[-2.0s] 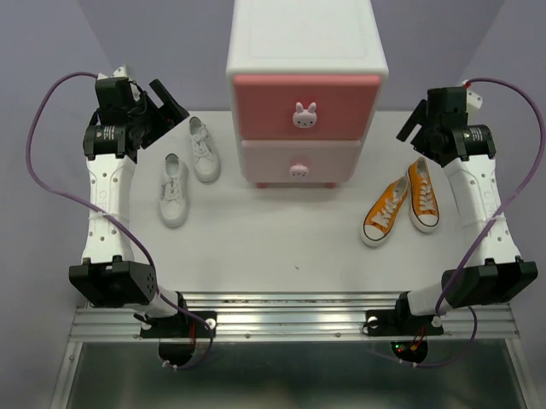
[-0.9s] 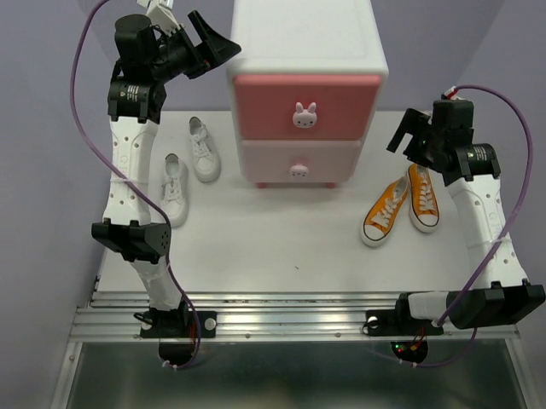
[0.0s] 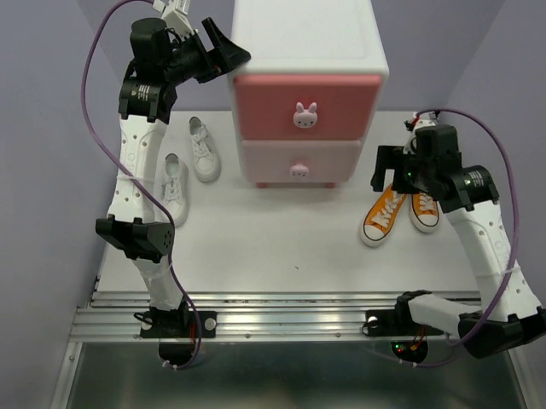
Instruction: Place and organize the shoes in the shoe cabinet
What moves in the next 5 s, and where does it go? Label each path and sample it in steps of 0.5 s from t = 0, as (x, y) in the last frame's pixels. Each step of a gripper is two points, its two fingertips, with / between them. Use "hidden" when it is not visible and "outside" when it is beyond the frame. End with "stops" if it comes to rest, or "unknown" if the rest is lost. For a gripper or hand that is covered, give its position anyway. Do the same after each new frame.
light pink drawer: (300, 159) (300, 159) (300, 159) (300, 159) (300, 159) (300, 168) (298, 188) (304, 198) stops
robot's right gripper: (370, 181)/(403, 182) (309, 194)/(340, 191) (292, 181)/(323, 179) (287, 172)/(317, 171) (291, 168)/(308, 168) (286, 190)/(305, 188) (280, 243)/(300, 241) (286, 262)/(306, 260) (279, 276)/(310, 270) (274, 269)/(305, 261) (320, 193)/(351, 205)

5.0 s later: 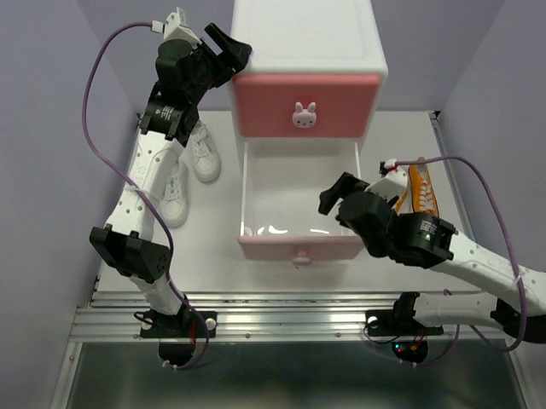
orange sneaker: (384, 212) (384, 212) (384, 212) (384, 212) (384, 212) (384, 212) (391, 193) (408, 146) (390, 150) (359, 163) (313, 177)
robot's right gripper: (321, 193)/(351, 205) (355, 166)/(382, 183) (357, 160)/(383, 175) (366, 150)/(392, 162) (395, 171)/(418, 191) (384, 200)/(404, 212) (397, 199)/(397, 199) (423, 131)/(424, 132) (390, 153)/(390, 153) (376, 158)/(376, 159) (303, 181)/(304, 181)

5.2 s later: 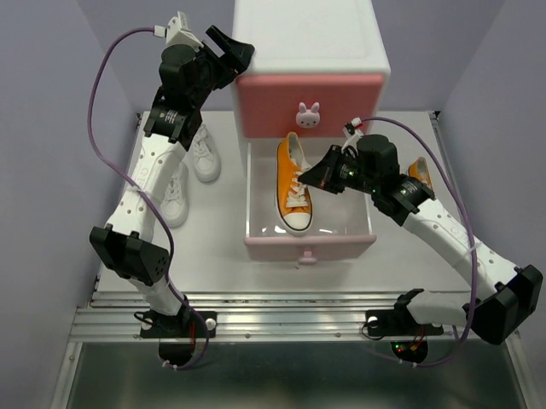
orange sneaker: (293, 184) (284, 185) (284, 190) (276, 195) stops
orange sneaker: (423, 195) (423, 195) (423, 195) (423, 195) (423, 195) (423, 195) (423, 195) (423, 195) (423, 195) (419, 187) (411, 156)
robot's right gripper: (298, 177)/(299, 177) (289, 181)/(290, 181) (285, 188)/(286, 188) (276, 195)/(276, 195) (261, 190)/(284, 197) (289, 160)/(317, 169) (366, 156)/(395, 174) (413, 164)/(441, 178) (413, 174)/(441, 180) (420, 190)/(420, 190) (419, 133)/(420, 134)

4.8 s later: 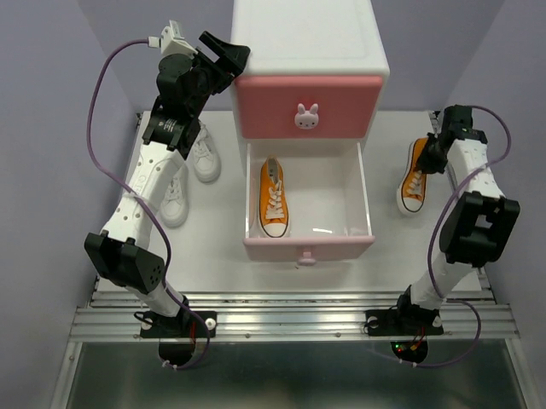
orange sneaker: (414, 176) (407, 127) (383, 149) (345, 169) (320, 183) (317, 191) (308, 191) (304, 195) stops
robot's right gripper: (416, 170)/(417, 171) (407, 125)/(408, 126) (394, 144)/(394, 145) (344, 164)/(345, 165) (320, 179)/(321, 180) (315, 188)/(316, 188) (305, 188)/(306, 188) (298, 189)/(300, 189) (296, 195)/(300, 195) (282, 192)/(311, 195) (286, 188)/(315, 191)

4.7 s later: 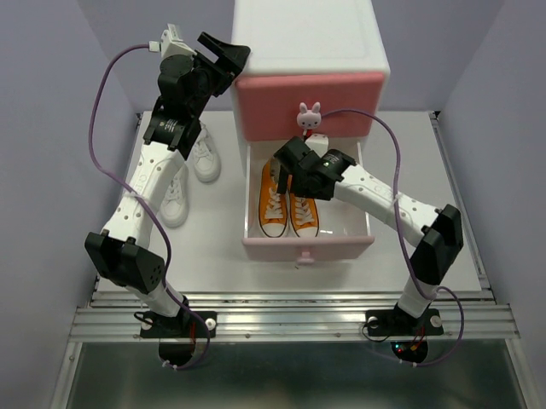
robot's right gripper: (286, 187)/(316, 192) (286, 187)/(311, 190) (297, 181)/(299, 181) (291, 180)/(293, 180) (280, 178)/(304, 182) (283, 193)/(313, 193) (279, 185)/(309, 187) (276, 187)/(305, 190) (291, 185)/(319, 189) (302, 172)/(329, 173) (286, 261)/(313, 244)

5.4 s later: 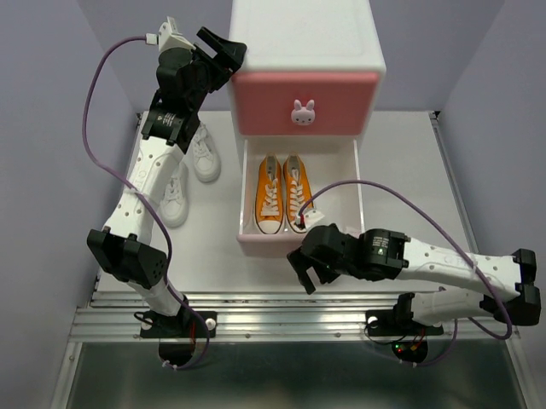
orange sneaker: (270, 194) (270, 194) (269, 194) (267, 177) (270, 138) hidden hidden hidden hidden hidden hidden
orange sneaker: (298, 193) (298, 193) (297, 193) (295, 177) (296, 138) hidden hidden hidden hidden hidden hidden
light pink drawer: (302, 197) (302, 197) (300, 196) (297, 187) (299, 162) (299, 156) stops
dark pink drawer: (304, 103) (304, 103) (304, 103) (304, 103) (304, 103) (304, 103) (304, 103) (305, 102) (306, 102) (308, 106) (311, 118)
robot's right gripper: (299, 278)/(326, 259) (286, 273)/(316, 259) (293, 262)/(306, 258) (298, 256)/(302, 254) (294, 180)/(301, 180) (278, 179)/(300, 176) (296, 124)/(329, 123) (278, 114)/(312, 114) (292, 99)/(328, 101) (298, 102)/(315, 101) (307, 138)/(321, 137)

